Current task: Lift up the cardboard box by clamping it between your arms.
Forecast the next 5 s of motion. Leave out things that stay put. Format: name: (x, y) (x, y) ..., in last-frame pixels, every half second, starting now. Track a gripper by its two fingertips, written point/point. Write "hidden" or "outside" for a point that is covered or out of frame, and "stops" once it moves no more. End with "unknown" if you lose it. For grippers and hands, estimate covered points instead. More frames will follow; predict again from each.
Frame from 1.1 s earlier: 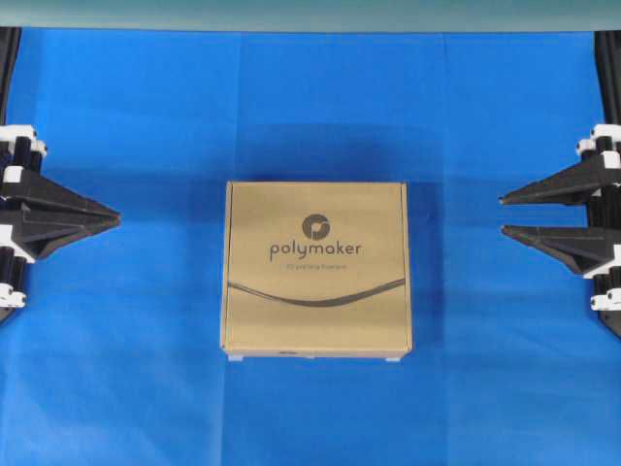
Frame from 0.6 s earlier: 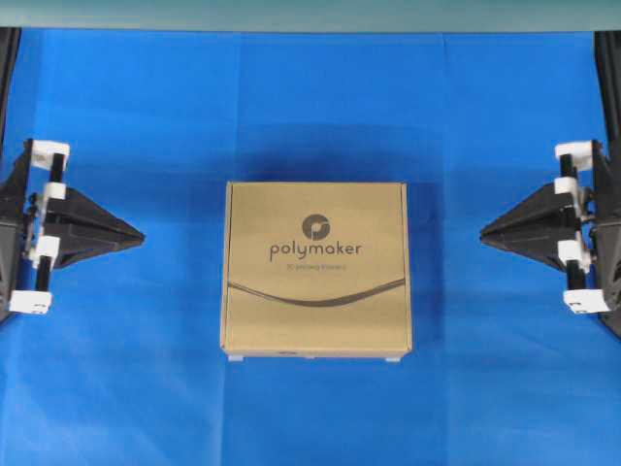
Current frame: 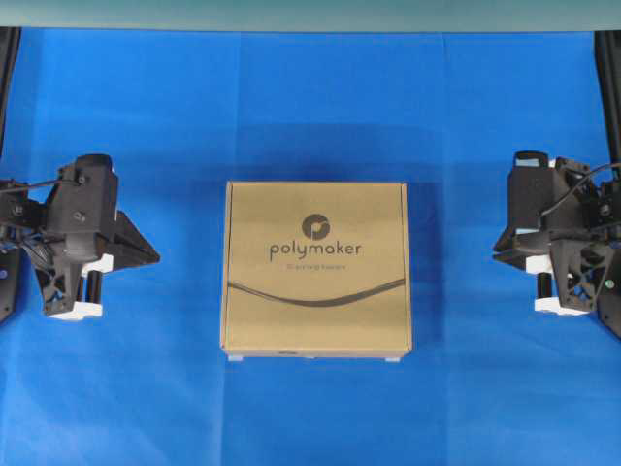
brown Polymaker cardboard box: (316, 269) (316, 269) (316, 269) (316, 269) (315, 269) (316, 267) (319, 256) (324, 230) (327, 203) (327, 195) (328, 192)
left gripper: (159, 255)/(159, 260) (161, 235)/(161, 282) (179, 230)/(178, 285) (200, 229)/(199, 284) (222, 228)/(220, 283) (227, 225)/(225, 280) (224, 209)/(221, 265) (214, 173)/(210, 232) (199, 139)/(195, 205) (196, 128)/(191, 196) (197, 126)/(192, 194)
right gripper: (494, 249)/(493, 256) (491, 234)/(489, 271) (469, 231)/(467, 276) (440, 230)/(440, 280) (411, 229)/(413, 283) (407, 228)/(410, 282) (417, 215)/(420, 271) (439, 185)/(440, 246) (460, 148)/(461, 215) (464, 140)/(466, 207) (465, 139)/(467, 206)

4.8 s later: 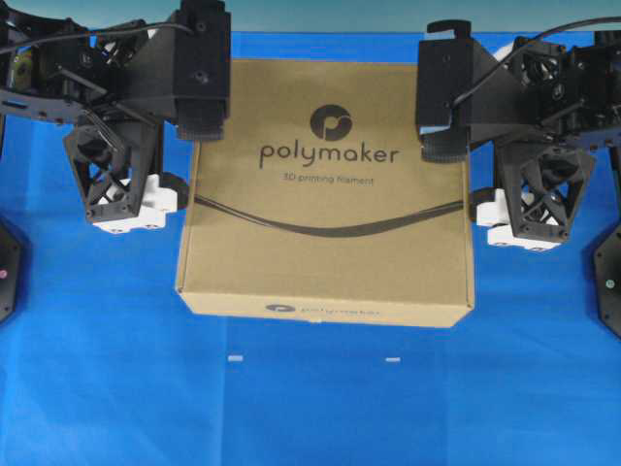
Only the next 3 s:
brown Polymaker cardboard box: (327, 193) (327, 201) (326, 226) (323, 249) (317, 262) stops
left gripper: (196, 127)/(190, 195) (203, 139)/(197, 204) (215, 174)/(211, 235) (225, 206)/(223, 262) (227, 220)/(225, 274) (227, 225)/(225, 280) (226, 227)/(224, 281)
right gripper: (465, 139)/(467, 206) (458, 150)/(460, 215) (439, 179)/(441, 239) (421, 205)/(423, 260) (408, 217)/(410, 272) (404, 223)/(406, 278) (410, 226)/(412, 281)

